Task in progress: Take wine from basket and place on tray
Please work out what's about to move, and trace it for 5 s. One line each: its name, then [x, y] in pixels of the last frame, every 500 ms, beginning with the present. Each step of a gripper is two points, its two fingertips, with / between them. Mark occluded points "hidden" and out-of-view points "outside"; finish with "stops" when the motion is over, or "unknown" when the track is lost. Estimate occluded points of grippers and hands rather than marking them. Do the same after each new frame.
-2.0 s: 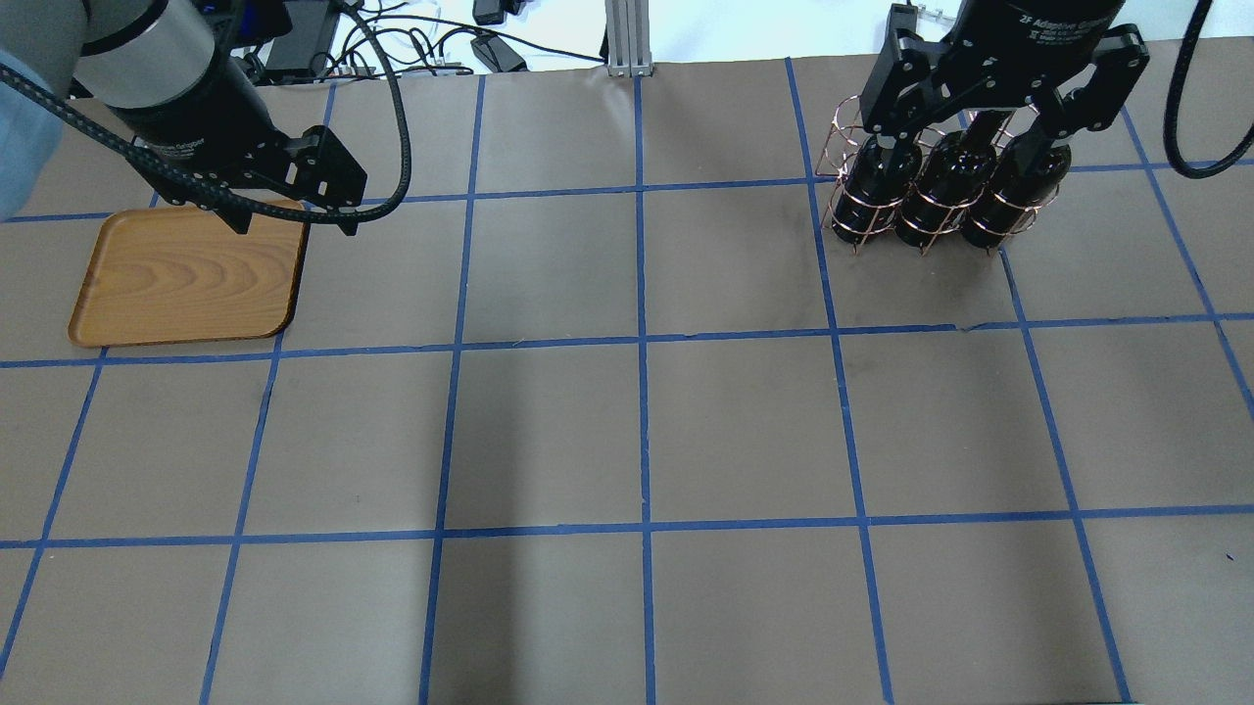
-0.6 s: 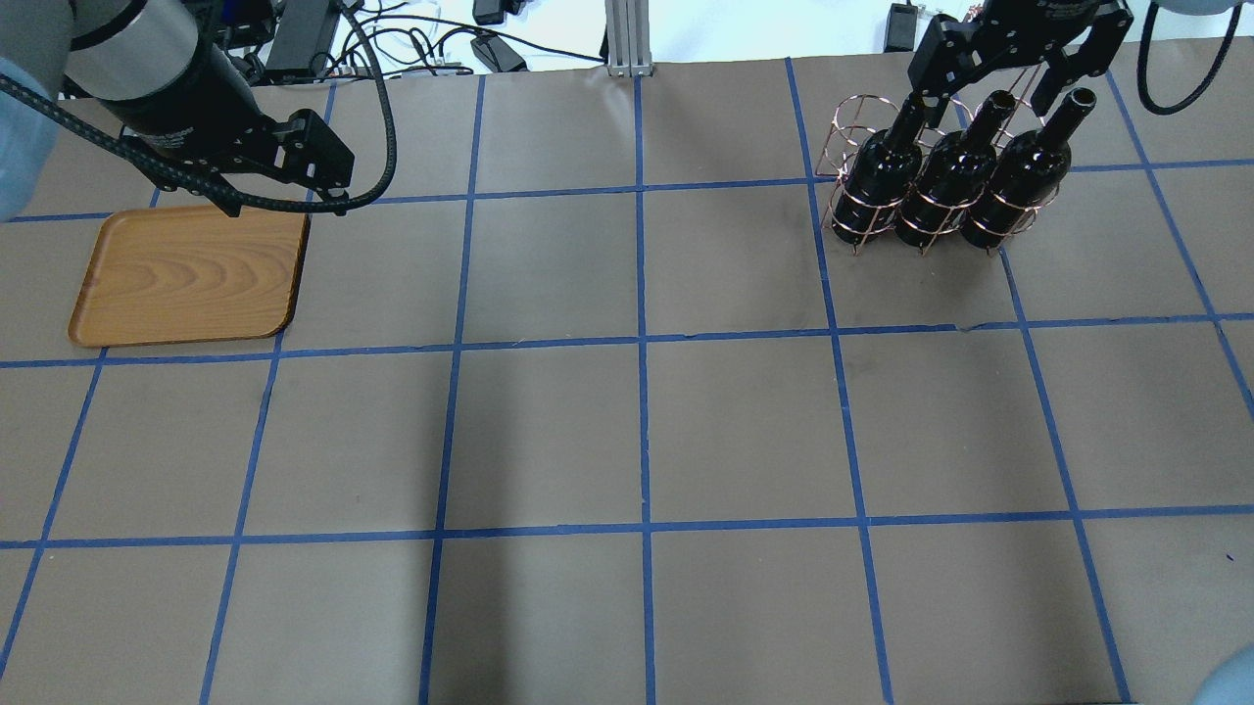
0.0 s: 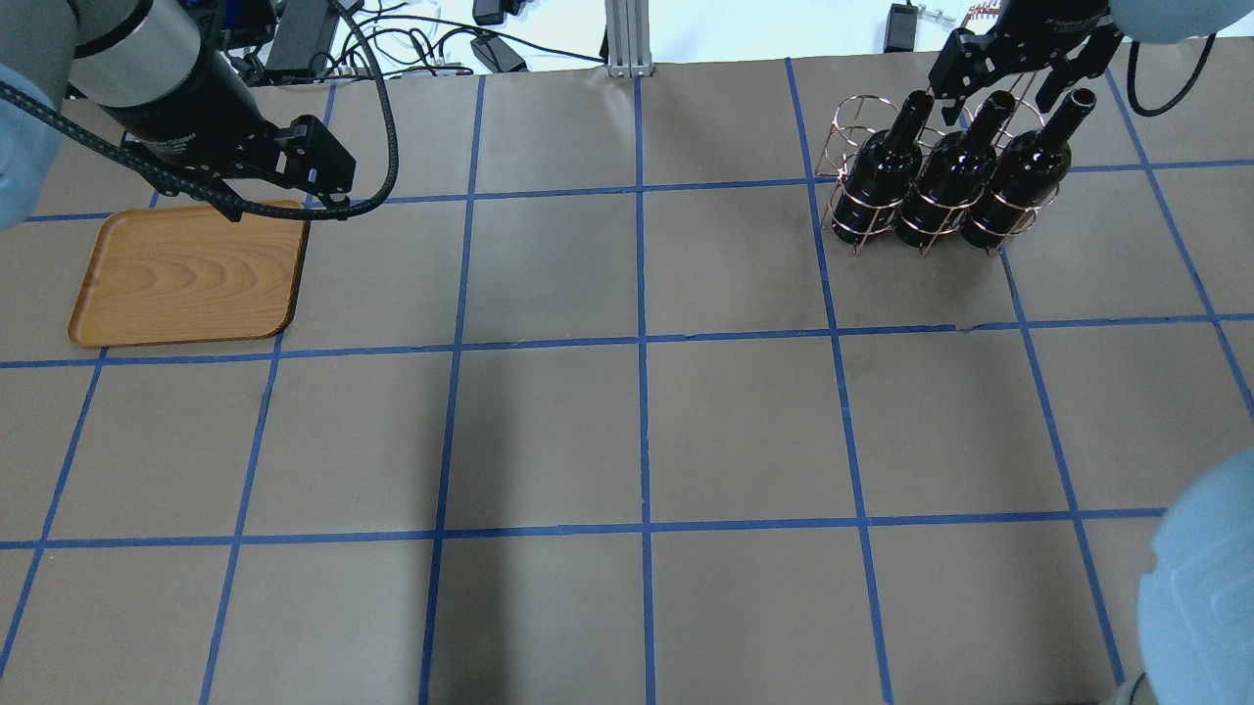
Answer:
dark wine bottle: [950, 178] [950, 178] [950, 178] [960, 159] [973, 134] [1003, 121] [990, 195] [857, 280] [678, 326] [549, 357] [474, 383]
robot's left gripper: [242, 212]/[340, 210] [245, 220]/[343, 219] [253, 226]/[349, 225] [249, 227]/[346, 226] [246, 227]/[343, 228] [245, 226]/[342, 226] [239, 222]/[337, 221] [229, 218]/[327, 217] [194, 211]/[291, 209] [142, 204]/[240, 205] [126, 204]/[223, 206]
robot's right gripper: [953, 116]/[1040, 105] [945, 129]/[1020, 119] [959, 124]/[1003, 118] [968, 119]/[1001, 115] [982, 94]/[1012, 91] [1042, 22]/[1079, 18] [1012, 136]/[1050, 134] [852, 239]/[889, 241] [669, 268]/[702, 276] [531, 302]/[561, 314] [446, 352]/[474, 365]

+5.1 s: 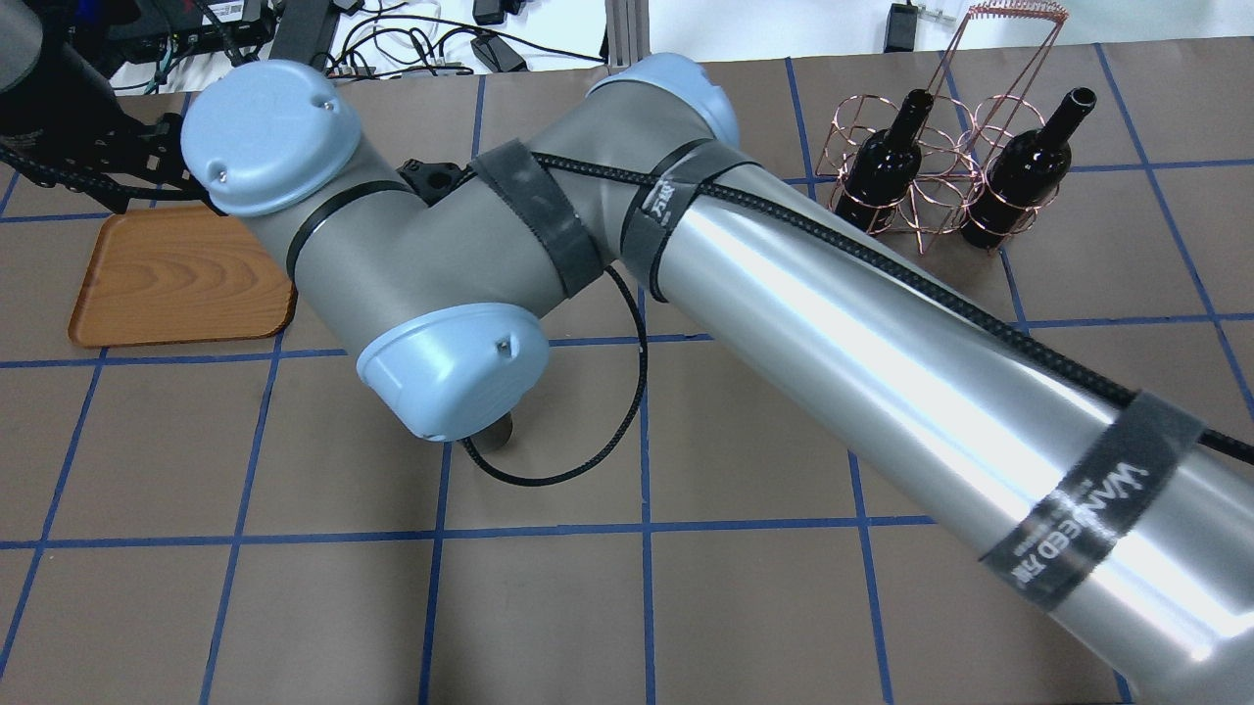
robot's left gripper: [126, 204]/[223, 206] [133, 203]/[228, 204] [134, 205]/[230, 207] [130, 211]/[226, 212] [128, 216]/[225, 217] [127, 220]/[225, 220] [175, 233]/[272, 236] [318, 280]/[415, 282] [370, 335]/[461, 338] [375, 355]/[458, 359] [392, 365]/[444, 369]
robot's right gripper: [441, 355]/[469, 368] [419, 363]/[447, 375] [419, 364]/[447, 376] [419, 364]/[452, 378] [395, 331]/[477, 368] [476, 259]/[568, 292] [690, 186]/[797, 200] [847, 147]/[965, 146] [857, 150]/[976, 148] [868, 155]/[986, 151] [869, 154]/[988, 149]

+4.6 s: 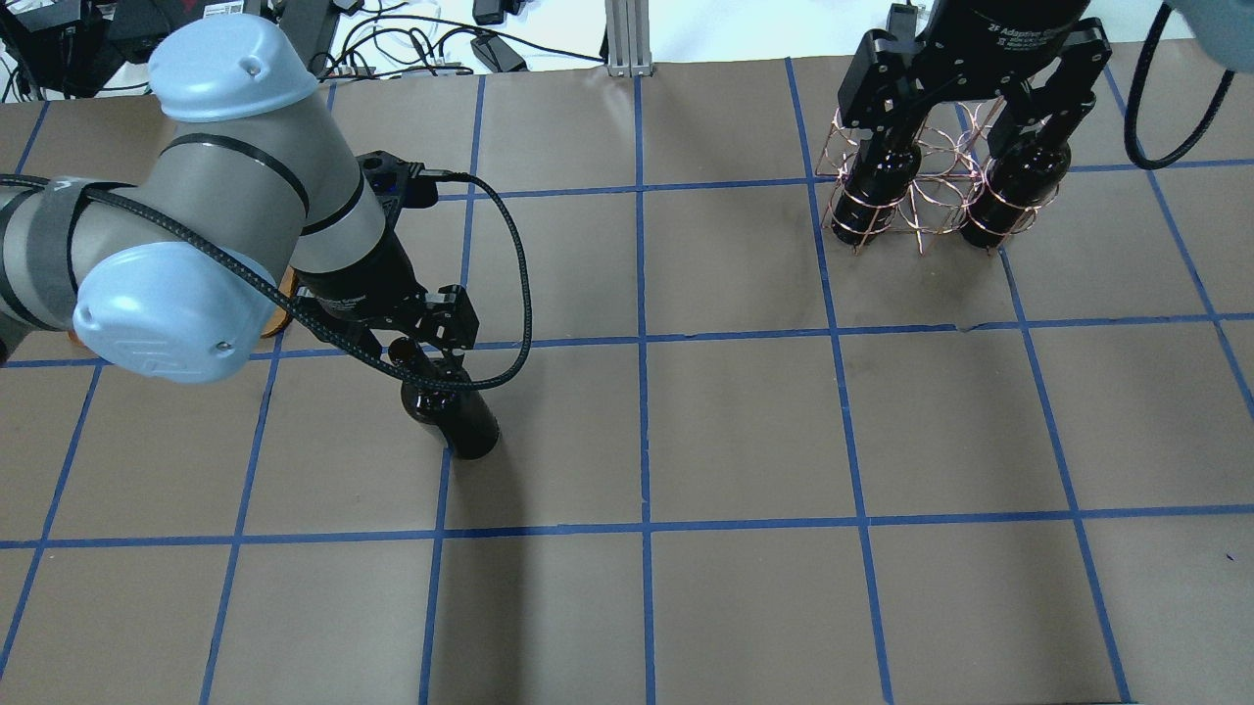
dark wine bottle: [449, 403] [444, 392] [436, 378] [337, 277] [209, 208] [148, 219] [138, 227] [147, 226] [149, 215] stops
robot's left gripper: [376, 357]/[456, 361] [399, 370]/[437, 372] [388, 344]/[420, 347] [283, 234]/[315, 237] [131, 158]/[161, 162] [55, 170]/[83, 174] [49, 182]/[75, 186] [50, 181]/[81, 185] [4, 163]/[85, 169] [64, 147]/[162, 148] [191, 199]/[295, 196]

